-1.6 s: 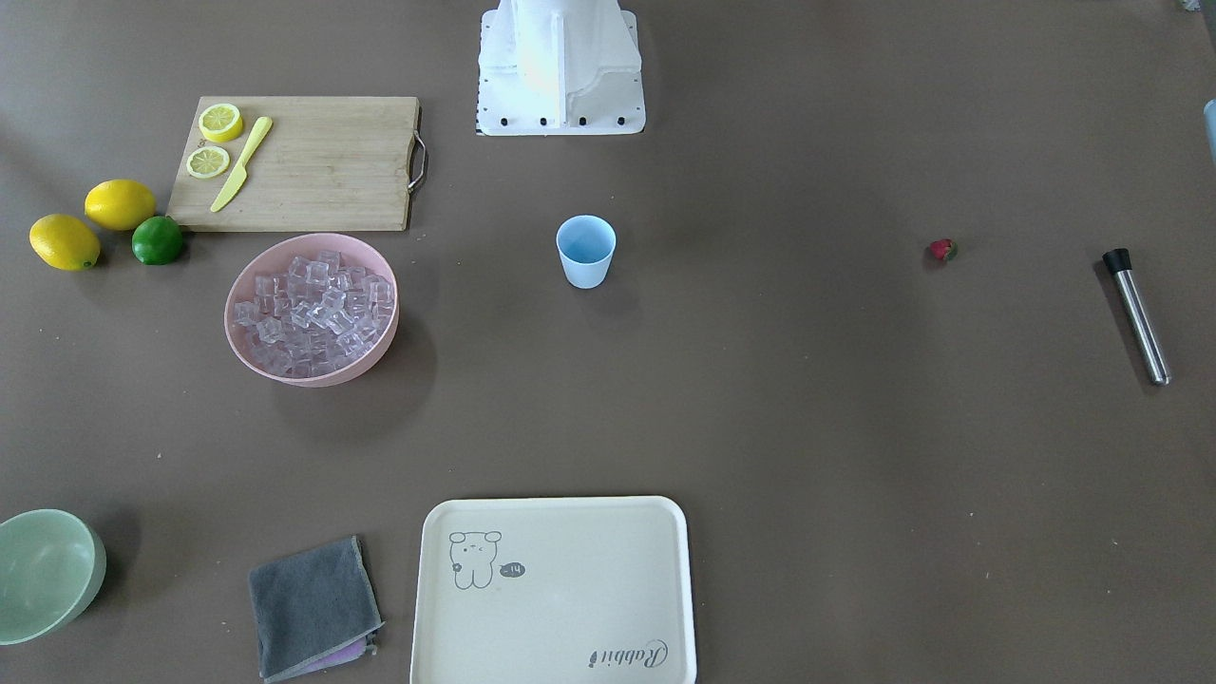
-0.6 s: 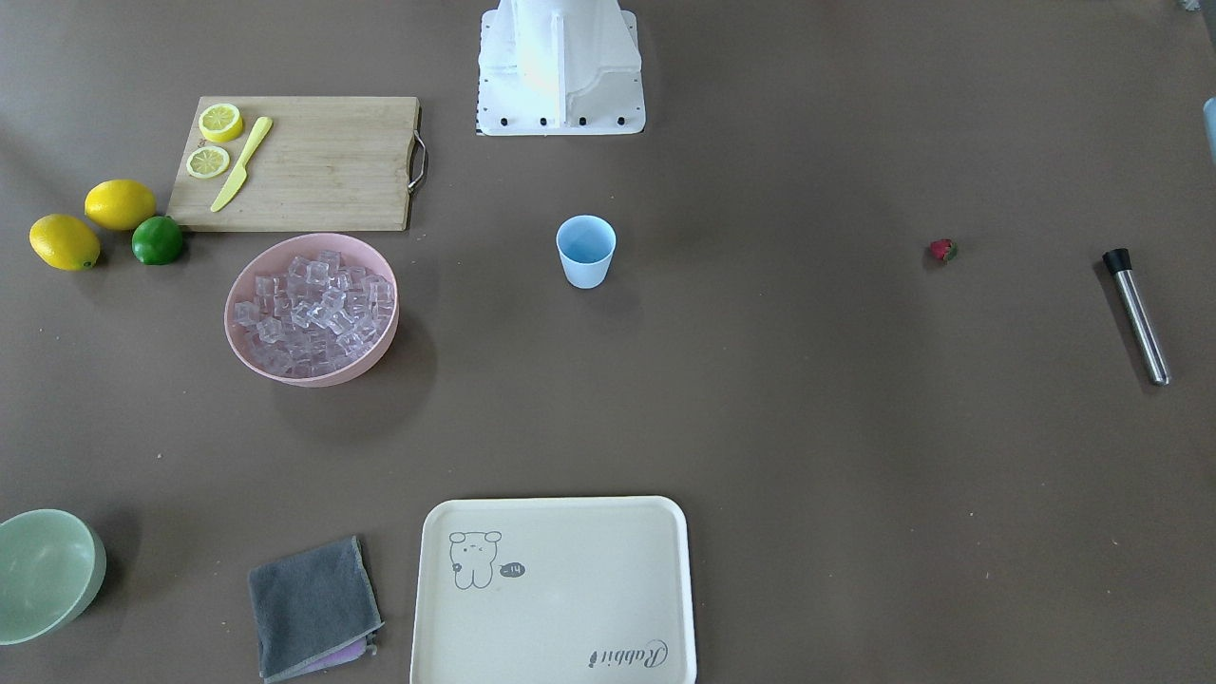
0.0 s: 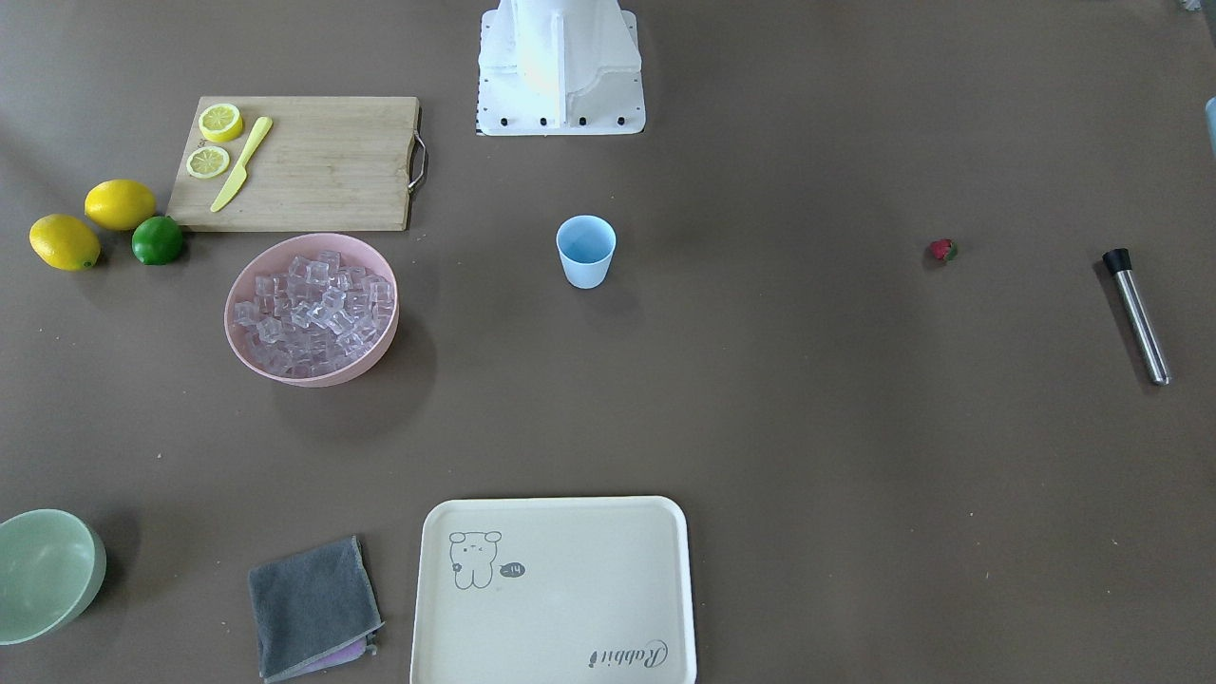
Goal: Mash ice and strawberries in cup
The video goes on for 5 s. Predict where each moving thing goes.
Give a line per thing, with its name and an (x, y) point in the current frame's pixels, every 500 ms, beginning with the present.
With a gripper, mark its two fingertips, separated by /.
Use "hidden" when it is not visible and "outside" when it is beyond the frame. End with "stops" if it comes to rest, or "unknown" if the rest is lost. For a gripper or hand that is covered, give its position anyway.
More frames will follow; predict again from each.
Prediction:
robot's left gripper: outside outside outside outside outside outside outside/(1190, 407) outside/(1179, 410) stops
robot's right gripper: outside outside outside outside outside (125, 304)/(25, 322) (235, 310)/(146, 317) (297, 300)/(215, 306) (330, 298)/(251, 306) (334, 308)/(261, 316) (341, 307)/(264, 315)

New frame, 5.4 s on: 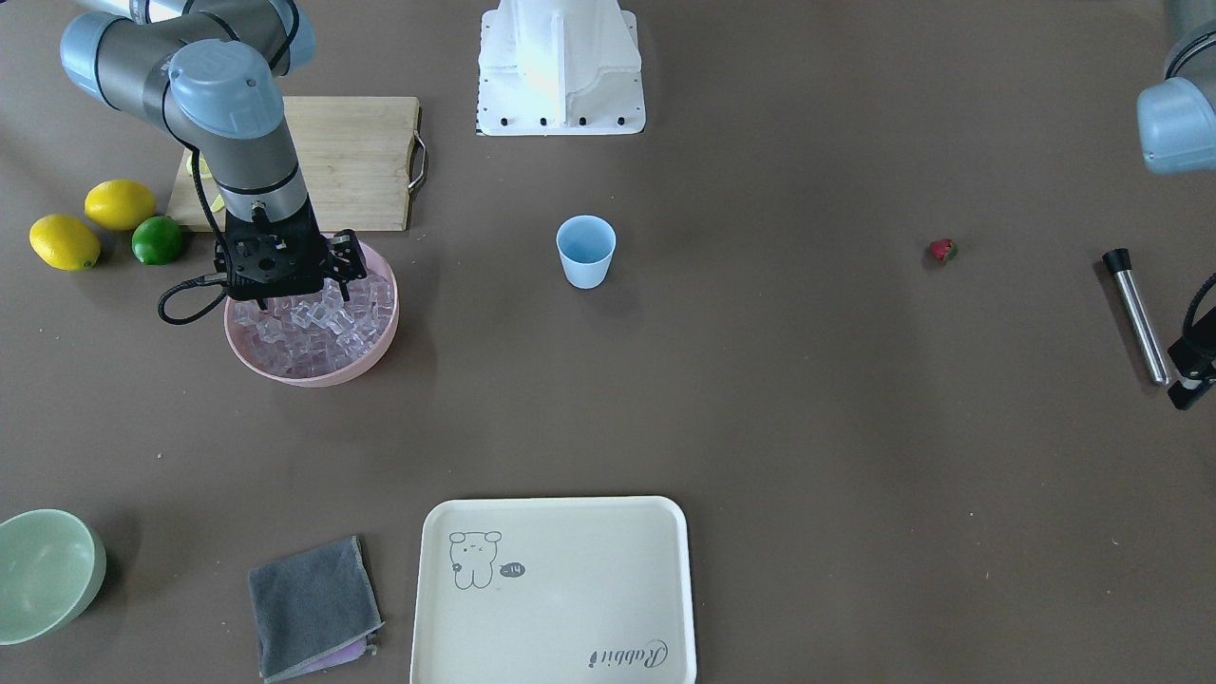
clear ice cube: (306, 312) (306, 312) (309, 310) (301, 313) (290, 316) (313, 308) (347, 296) (395, 279) (489, 247) (533, 232) (566, 226)
robot's right gripper: (344, 305)/(268, 313) (343, 309)/(271, 316) (324, 316)/(301, 318) (313, 322)/(290, 324) (300, 318)/(277, 320) (300, 296)/(275, 300) (329, 284)/(304, 289) (405, 275)/(379, 282) (502, 236)/(479, 245) (557, 210)/(537, 220) (568, 222)/(549, 231)

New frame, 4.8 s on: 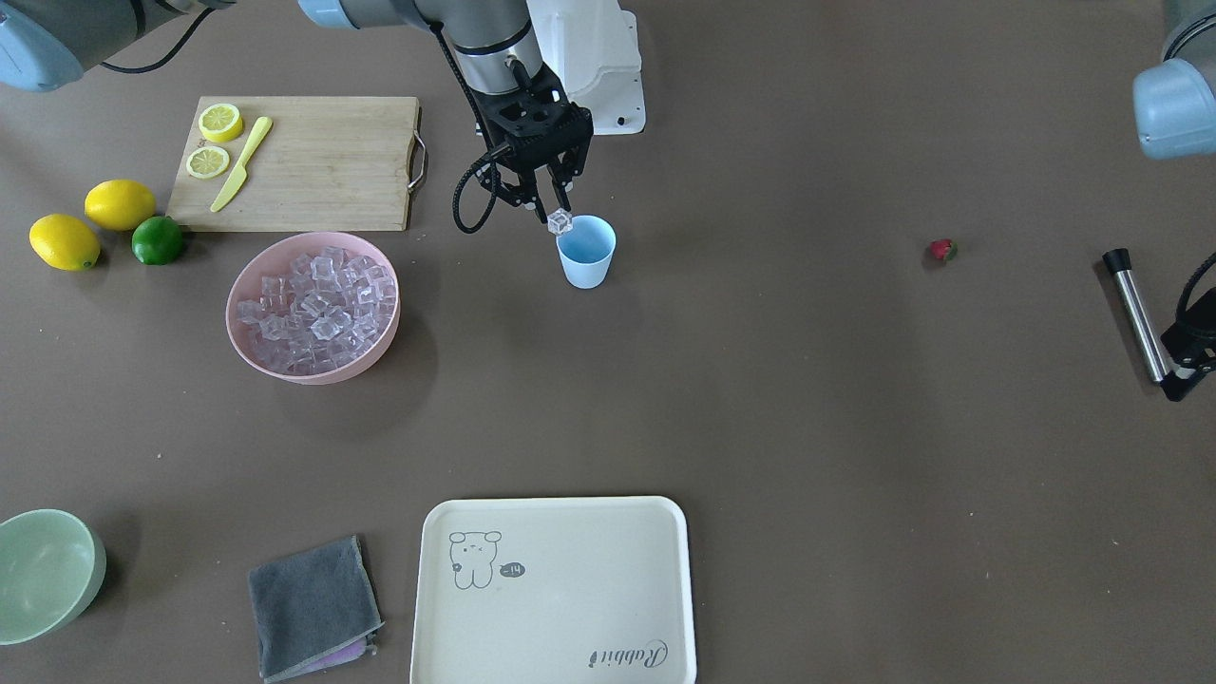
clear ice cube: (559, 222) (575, 231) (587, 239) (586, 246) (586, 252) stops
robot's left gripper: outside/(1173, 394) outside/(1173, 388) outside/(1173, 389) outside/(1172, 386) outside/(1169, 376) outside/(1158, 365) outside/(1150, 361) outside/(1152, 359) outside/(1149, 361) stops
robot's right gripper: (566, 214)/(548, 224) (576, 233)/(559, 242) (598, 227)/(581, 238) (593, 232)/(576, 242) (595, 226)/(569, 243) (609, 202)/(548, 239) (525, 254)/(453, 289) (412, 294)/(327, 325) (333, 314)/(249, 334) (338, 312)/(258, 326) (351, 304)/(275, 317)

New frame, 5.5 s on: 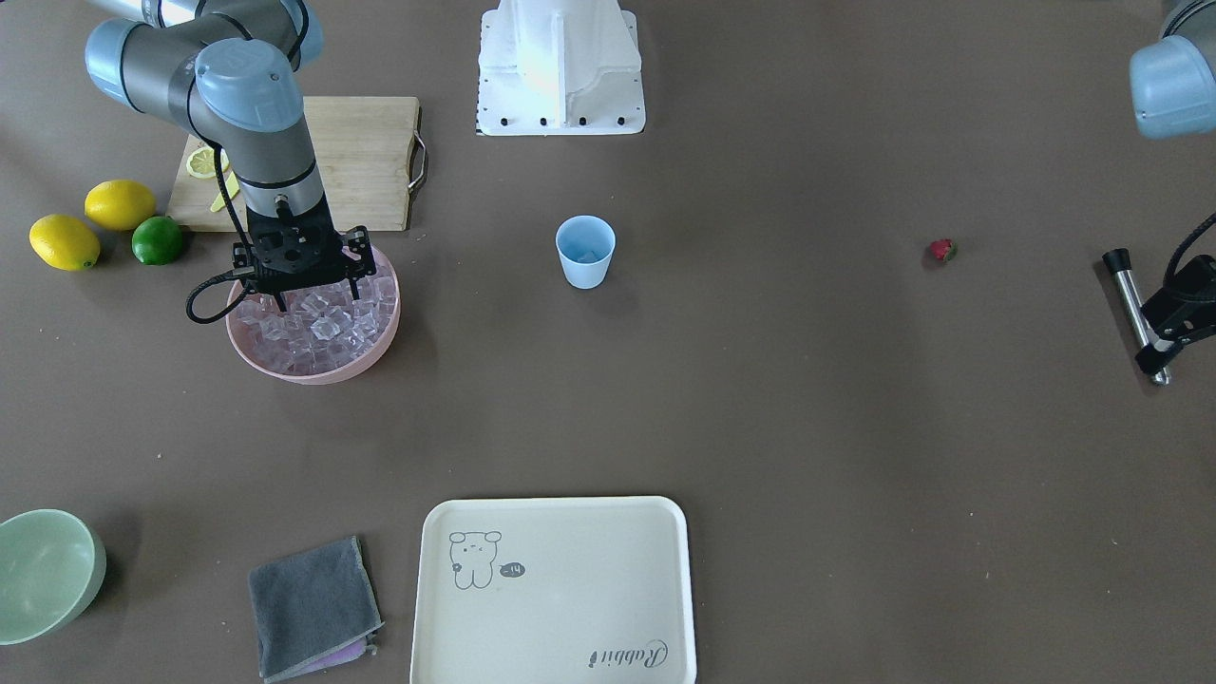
clear ice cube: (317, 304) (316, 306) (316, 307) (312, 304) (309, 297) (331, 279) (371, 263) (440, 248) (510, 233) (550, 222) (563, 220)
robot's right gripper: (355, 303)/(286, 315) (350, 308)/(289, 319) (344, 316)/(291, 326) (328, 323)/(309, 327) (320, 314)/(301, 317) (318, 295)/(298, 299) (383, 281)/(363, 286) (463, 251)/(444, 257) (533, 236)/(516, 244) (567, 240)/(552, 248) (578, 233)/(563, 242)

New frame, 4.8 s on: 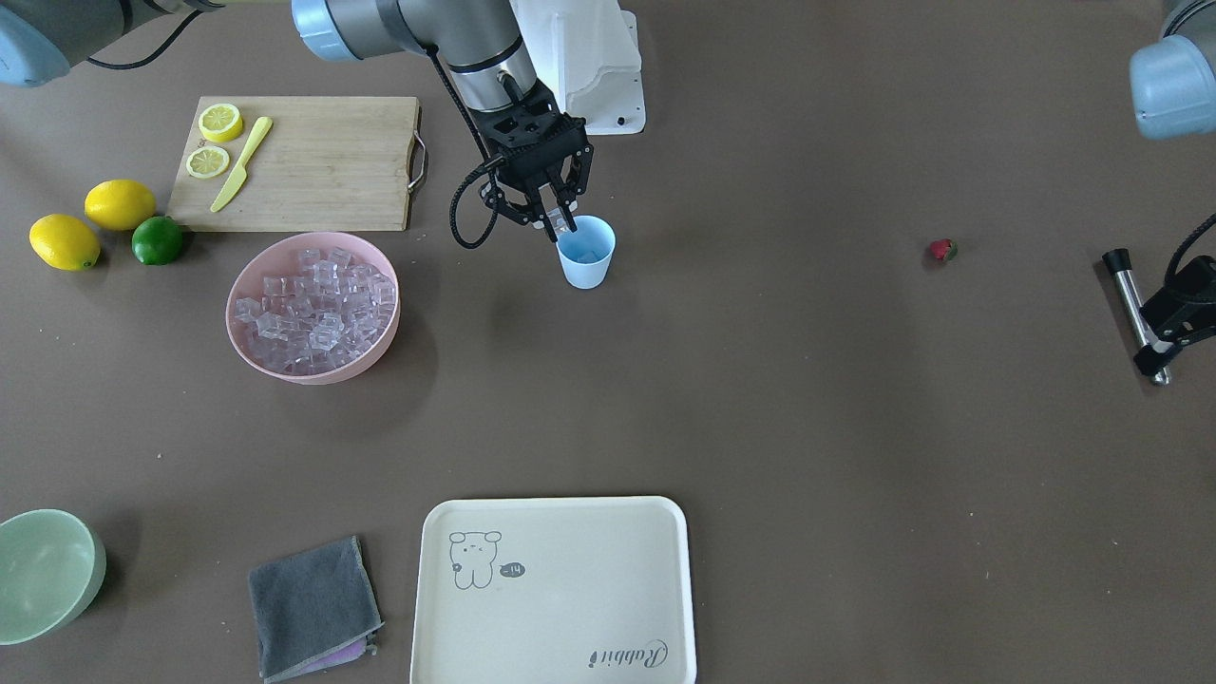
clear ice cube: (559, 218) (568, 223) (578, 228) (581, 241) (583, 253) stops
robot's right gripper: (574, 236)/(558, 244) (584, 231)/(569, 239) (593, 244)/(579, 252) (601, 242)/(585, 251) (620, 220)/(573, 253) (606, 226)/(543, 269) (517, 252)/(445, 294) (407, 284)/(325, 314) (342, 321)/(259, 333) (339, 345)/(260, 345) (346, 342)/(278, 342)

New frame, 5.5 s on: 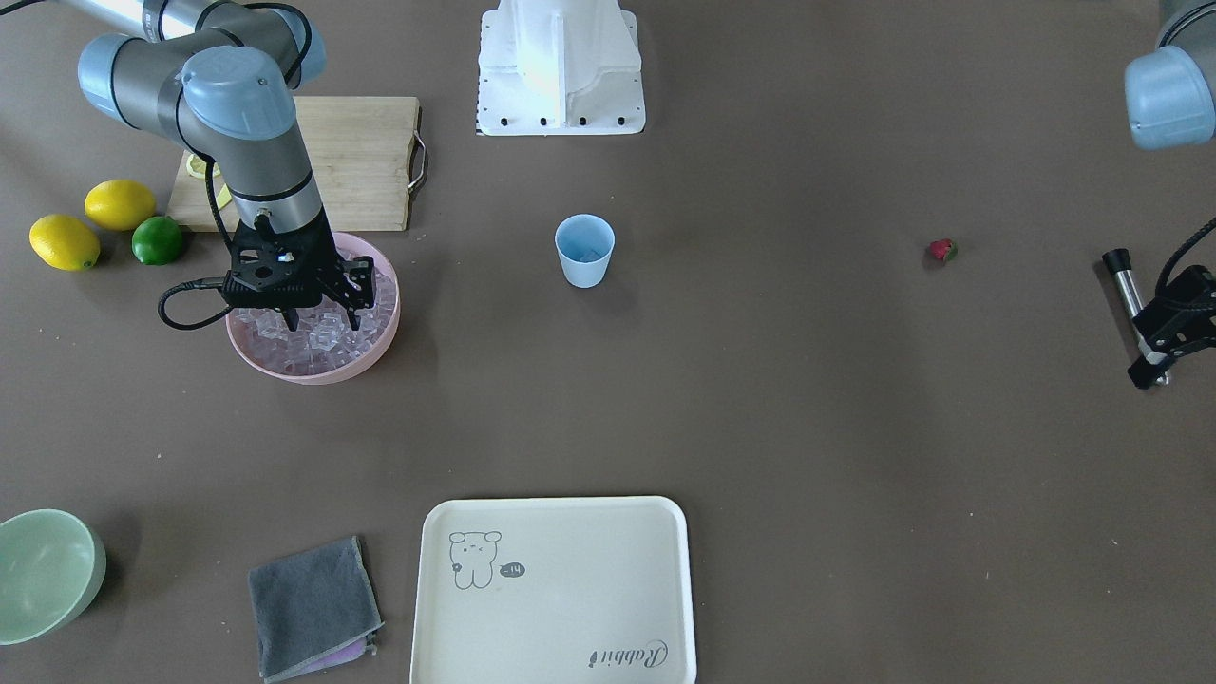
clear ice cube: (325, 334) (325, 334) (323, 334) (321, 334) (319, 334) (307, 329) (310, 317) (359, 304) (433, 281) (506, 257) (549, 243)
robot's left gripper: outside/(1139, 383) outside/(1139, 383) outside/(1138, 384) outside/(1138, 383) outside/(1138, 383) outside/(1137, 386) outside/(1135, 386) outside/(1133, 384) outside/(1117, 383) (1209, 406)/(1104, 382) (1205, 406)/(1100, 383)
robot's right gripper: (355, 334)/(297, 335) (351, 335)/(295, 335) (344, 340)/(288, 339) (341, 342)/(287, 341) (334, 345)/(303, 344) (323, 347)/(302, 346) (313, 326)/(290, 325) (369, 316)/(344, 318) (463, 287)/(439, 293) (524, 262)/(502, 269) (577, 239)/(557, 246)

